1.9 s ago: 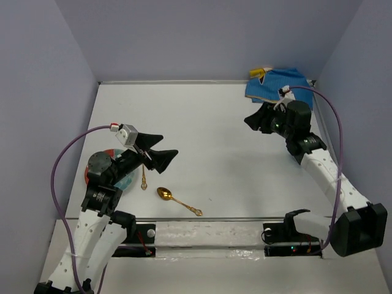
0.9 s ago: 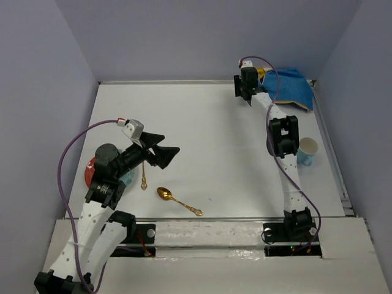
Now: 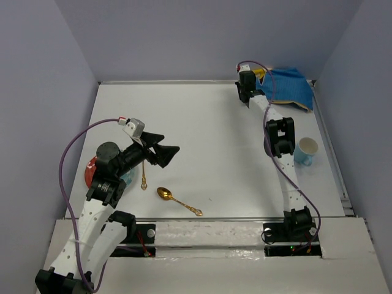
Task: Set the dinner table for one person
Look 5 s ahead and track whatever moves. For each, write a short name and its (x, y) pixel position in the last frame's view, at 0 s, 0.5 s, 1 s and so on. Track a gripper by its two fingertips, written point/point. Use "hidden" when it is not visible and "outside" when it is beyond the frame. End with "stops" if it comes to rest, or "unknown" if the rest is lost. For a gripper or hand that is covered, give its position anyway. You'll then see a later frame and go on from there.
blue Pikachu placemat: (280, 88) (254, 92) (221, 98) (216, 100) (217, 100) (217, 99) (220, 103) (224, 102) (219, 94) (214, 86) (213, 87)
robot's left gripper: (164, 136)/(179, 147) (159, 135)/(175, 143) (158, 138)/(174, 137) (187, 141)/(200, 137) (199, 127)/(206, 123) (205, 124)/(209, 122) (203, 125)/(203, 125) (170, 100)/(170, 100) (144, 85)/(144, 85) (150, 62)/(150, 62) (152, 76)/(152, 76)
robot's right gripper: (246, 94)/(246, 94) (216, 88)/(216, 88) (225, 90)/(225, 90) (226, 94)/(226, 94) (224, 94)/(224, 94) (223, 92)/(223, 92) (225, 93)/(225, 93) (272, 75)/(272, 75) (286, 74)/(286, 74) (270, 70)/(270, 70) (274, 70)/(274, 70)

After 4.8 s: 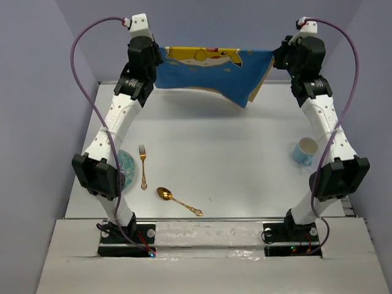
blue Pikachu placemat: (214, 72) (210, 109) (218, 130) (218, 130) (218, 130) (216, 130) (212, 134) (214, 137) (214, 137) (213, 137) (210, 139)
robot's left gripper: (150, 49)/(150, 49) (159, 125)/(159, 125) (148, 146)/(160, 141) (160, 160)/(169, 157) (165, 157)/(165, 157) (162, 157)/(162, 157) (156, 162)/(156, 162) (154, 163)/(160, 160) (158, 163)/(162, 160) (159, 161)/(159, 161) (155, 165)/(155, 165)
robot's right gripper: (278, 51)/(278, 51) (263, 125)/(263, 125) (266, 137)/(275, 140) (263, 145)/(270, 147) (265, 147)/(274, 153) (266, 155)/(269, 158) (261, 164)/(261, 164) (263, 169)/(263, 169) stops

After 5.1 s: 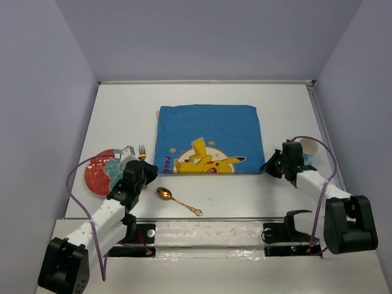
red and teal plate: (110, 172) (110, 172) (110, 172) (110, 172) (110, 172) (110, 172) (110, 172) (107, 173) (112, 163) (161, 130) (197, 124)
robot's left gripper: (155, 167)/(155, 167) (145, 166)/(160, 157) (136, 125)/(154, 120) (107, 120)/(131, 120) (107, 129)/(131, 127) (106, 129)/(130, 128) (106, 129)/(130, 128) (106, 129)/(129, 128) (94, 131)/(118, 126) (92, 132)/(116, 127) (107, 128)/(131, 126)
robot's right gripper: (261, 168)/(261, 168) (256, 165)/(265, 171) (237, 145)/(250, 150) (160, 152)/(170, 151) (130, 165)/(139, 164) (127, 164)/(137, 163) (128, 167)/(132, 167) (126, 164)/(126, 164) (127, 153)/(127, 153) (175, 122)/(175, 122) (226, 130)/(226, 130)

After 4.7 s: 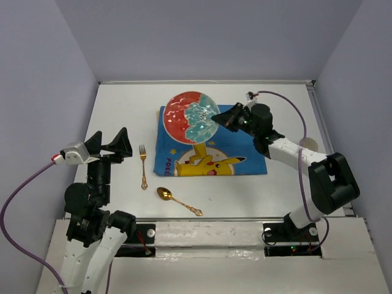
red and teal plate: (191, 118) (201, 129) (207, 136) (207, 139) stops
light blue mug: (306, 151) (306, 151) (306, 151) (306, 151) (306, 151) (306, 151) (306, 151) (305, 151) (296, 136) (268, 115) (251, 107)
robot's left gripper: (101, 130)/(124, 127) (109, 127)/(133, 126) (110, 127)/(134, 126) (110, 127)/(134, 126) (111, 127)/(134, 126) (111, 128)/(134, 127) (110, 130)/(133, 132) (110, 131)/(133, 133) (110, 131)/(133, 133) (113, 130)/(136, 132) (114, 129)/(137, 130)
robot's right gripper: (210, 119)/(210, 119) (225, 131)/(225, 131) (224, 137)/(224, 137) (224, 140)/(224, 140) (222, 135)/(230, 143) (243, 129)/(257, 135) (298, 128)/(312, 137) (299, 142)/(300, 143) (302, 138)/(302, 138) (259, 97)/(259, 97) (244, 103)/(244, 103)

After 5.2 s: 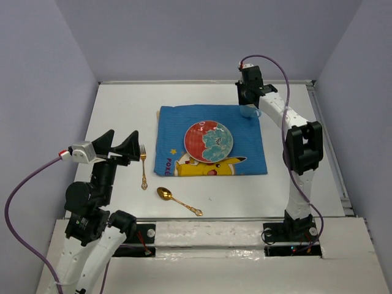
gold spoon: (178, 201) (178, 201) (178, 201) (178, 201) (178, 201) (178, 201) (183, 179) (236, 138) (241, 138) stops
robot's right gripper: (243, 100)/(243, 100) (241, 104)/(244, 104) (235, 101)/(250, 99) (184, 161)/(194, 153) (176, 205)/(184, 196) (176, 202)/(177, 200) (179, 188)/(179, 188) (234, 133)/(234, 133) (241, 133)/(241, 133) stops

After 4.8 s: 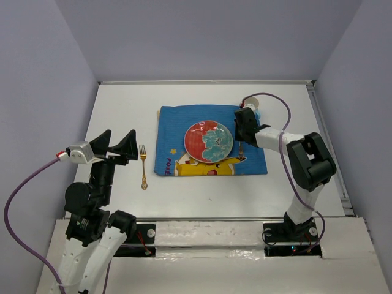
gold fork: (143, 167) (143, 167) (143, 167) (143, 167) (143, 167) (143, 167) (143, 166) (146, 152) (161, 143) (174, 143) (176, 142)
robot's left gripper: (110, 129)/(133, 129) (110, 129)/(133, 129) (110, 129)/(133, 129) (129, 131)/(150, 127) (135, 151)/(151, 143) (137, 163)/(146, 159) (141, 167)/(144, 166) (138, 160)/(138, 160) (163, 142)/(163, 142) (176, 140)/(176, 140) (176, 138)/(176, 138)
robot's right gripper: (241, 135)/(241, 135) (239, 135)/(242, 135) (236, 122)/(241, 123) (207, 137)/(212, 137) (220, 139)/(225, 137) (229, 140)/(234, 139) (231, 141)/(236, 140) (232, 141)/(236, 140) (238, 142)/(243, 141) stops

